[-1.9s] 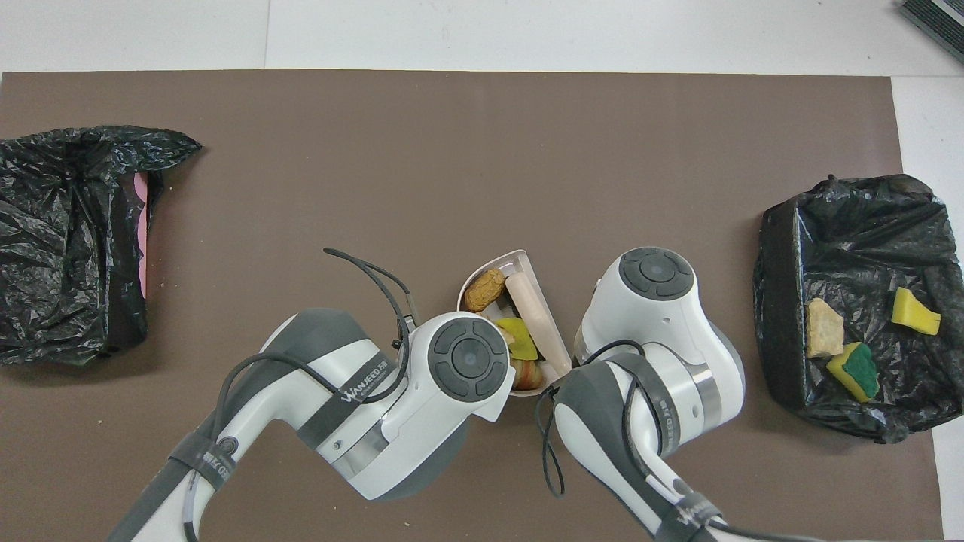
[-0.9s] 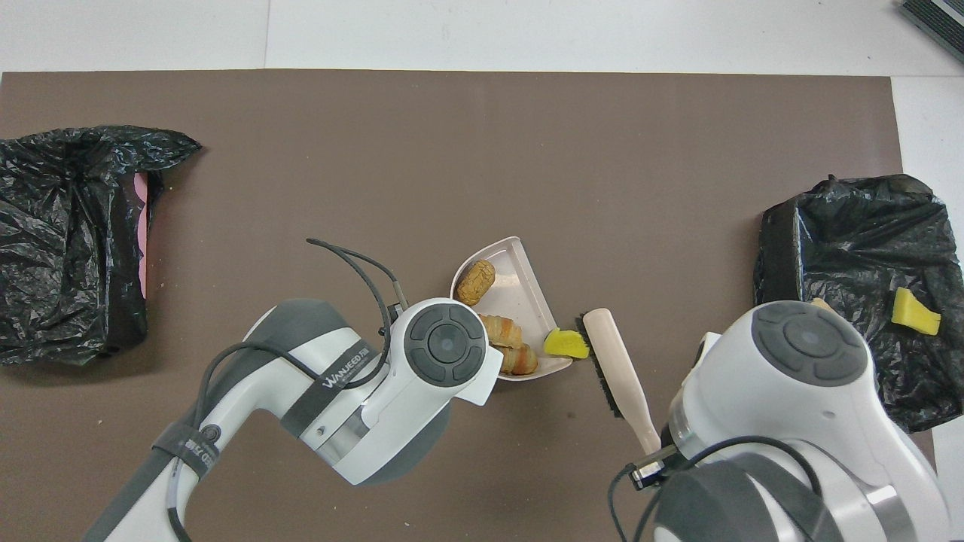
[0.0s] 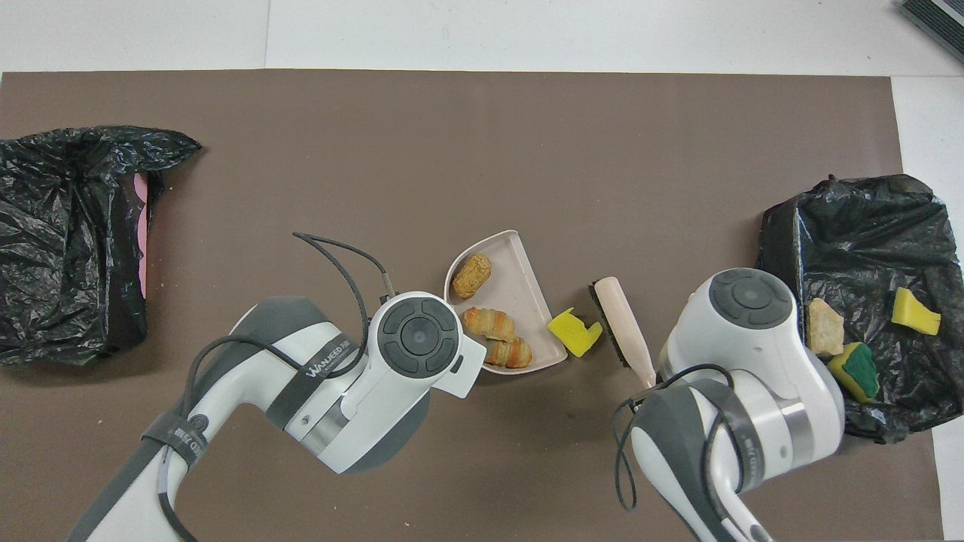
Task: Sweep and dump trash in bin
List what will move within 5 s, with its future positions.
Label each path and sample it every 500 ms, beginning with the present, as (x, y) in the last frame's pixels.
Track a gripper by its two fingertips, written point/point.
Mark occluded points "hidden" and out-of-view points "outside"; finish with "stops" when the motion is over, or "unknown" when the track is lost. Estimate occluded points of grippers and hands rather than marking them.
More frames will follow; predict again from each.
beige dustpan: (493, 309) (491, 309) (485, 309) (457, 294) (363, 267) (225, 250) (83, 241) (22, 243) (6, 259) hidden hidden
beige hand brush: (634, 351) (567, 371) (562, 372) (572, 383) (553, 410) (528, 436) (514, 457) stops
yellow sponge scrap: (574, 333) (526, 337) (518, 340) (491, 329) (399, 303) (264, 286) (121, 279) (21, 280) (17, 297) (44, 313) (44, 313)
brown nugget: (471, 275) (471, 277) (469, 274) (441, 259) (347, 230) (205, 215) (53, 211) hidden hidden (46, 260) (42, 262)
small striped croissant: (487, 322) (484, 318) (478, 316) (448, 301) (352, 274) (210, 261) (59, 261) hidden hidden (9, 284) (3, 279)
small striped croissant: (506, 352) (494, 351) (484, 349) (452, 335) (358, 311) (223, 300) (82, 298) hidden hidden (5, 322) (5, 318)
robot's left gripper: (405, 351)/(399, 333) (404, 352)/(398, 333) (397, 348)/(392, 329) (372, 332)/(368, 313) (260, 304)/(256, 283) (93, 302)/(86, 281) outside outside outside outside outside
robot's right gripper: (675, 408)/(659, 415) (594, 435)/(579, 440) (589, 436)/(573, 441) (601, 449)/(585, 454) (594, 481)/(575, 483) (539, 512)/(521, 513) (526, 520)/(509, 521) (528, 518)/(511, 519) (532, 506)/(496, 507) (576, 431)/(516, 434) (683, 355)/(618, 365)

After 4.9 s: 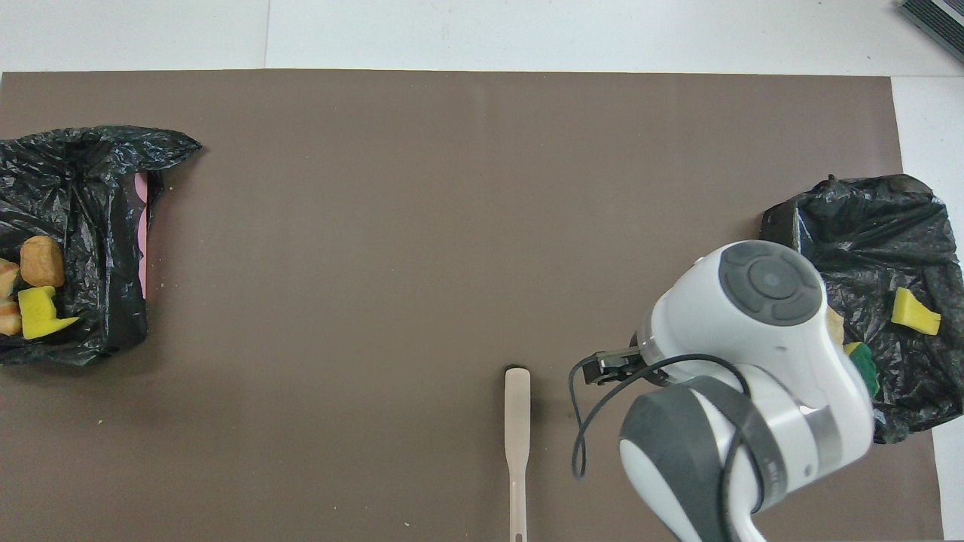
beige dustpan: hidden hidden (204, 219) (312, 212) (419, 204) (478, 194) (501, 197) stops
robot's left gripper: outside outside (124, 304)/(108, 289) (336, 303)/(318, 297) (416, 299)/(396, 296) (498, 277)/(479, 278) (522, 278)/(499, 280) (507, 262)/(452, 266) (401, 261)/(336, 263) (265, 257)/(188, 251) (114, 266)/(20, 254)
robot's right gripper: (668, 366)/(604, 375) (728, 314)/(660, 328) (790, 283)/(714, 292) (875, 267)/(793, 268) outside/(878, 257) outside/(877, 257) (961, 261)/(873, 257) (959, 261)/(868, 260) outside/(874, 282) stops

